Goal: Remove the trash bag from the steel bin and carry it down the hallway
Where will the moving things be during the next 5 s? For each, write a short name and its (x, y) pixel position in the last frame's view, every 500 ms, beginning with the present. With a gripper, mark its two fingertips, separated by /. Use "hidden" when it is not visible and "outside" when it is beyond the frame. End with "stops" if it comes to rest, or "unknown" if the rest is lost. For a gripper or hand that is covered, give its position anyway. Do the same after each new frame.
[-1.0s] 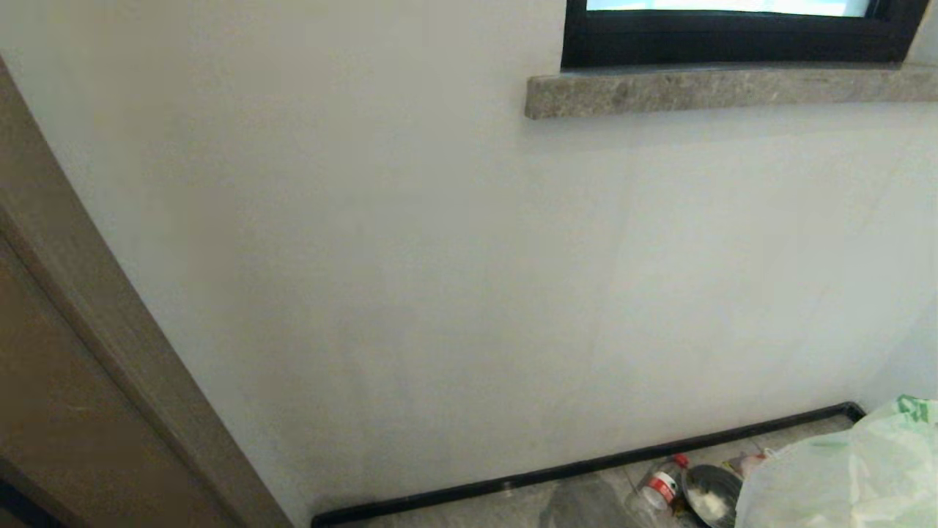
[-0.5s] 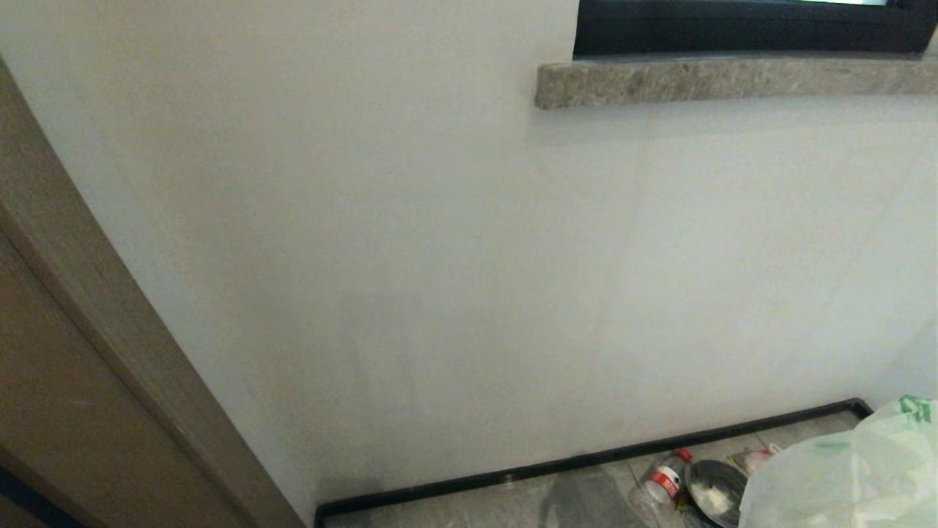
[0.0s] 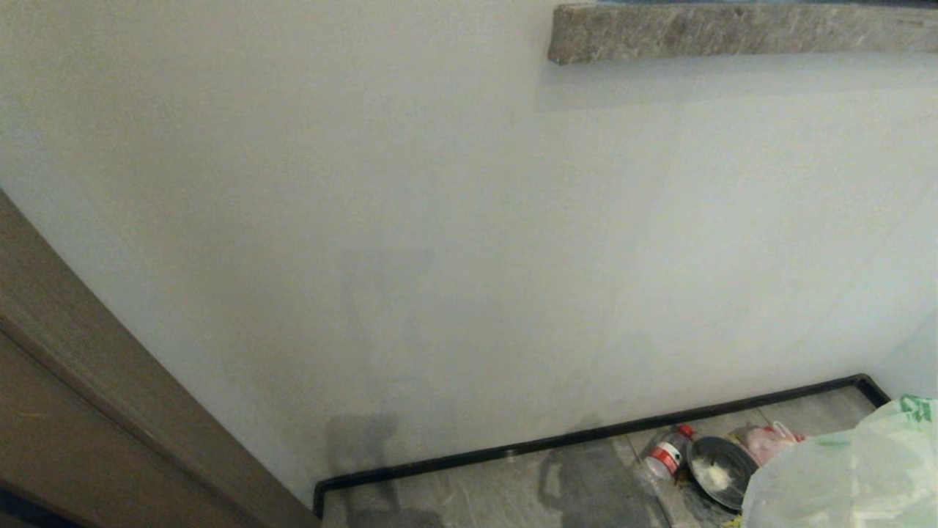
white plastic bag with green print: (865, 487) (865, 487) (863, 486) (862, 486) (832, 475) (795, 463) (752, 451) (673, 447) (595, 443) stops
robot's right gripper: outside outside outside outside outside (918, 371)/(920, 370) (750, 400)/(764, 389) (694, 415)/(733, 379) (770, 385)/(815, 366) (911, 490)/(913, 489) outside

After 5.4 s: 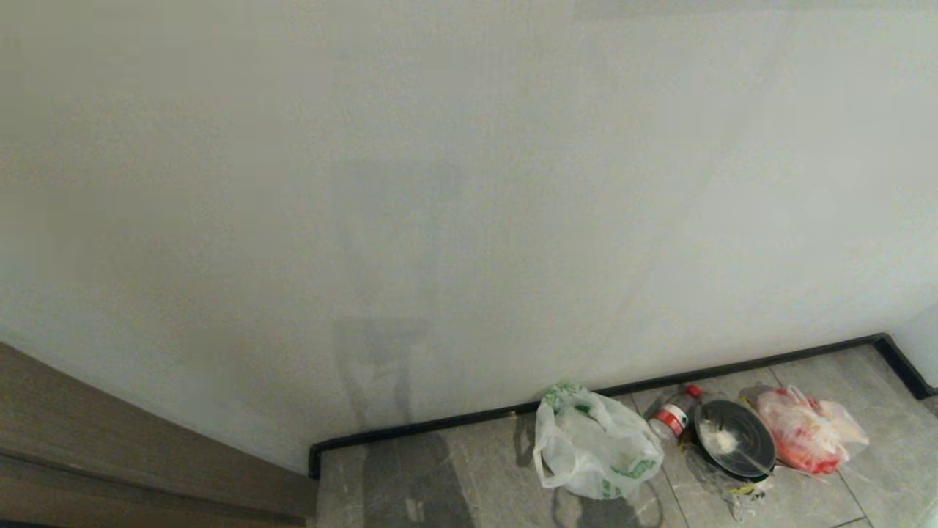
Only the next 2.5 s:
white plastic bag with green print: (595, 443) (595, 443) (593, 459) (591, 475) (590, 492) (589, 502)

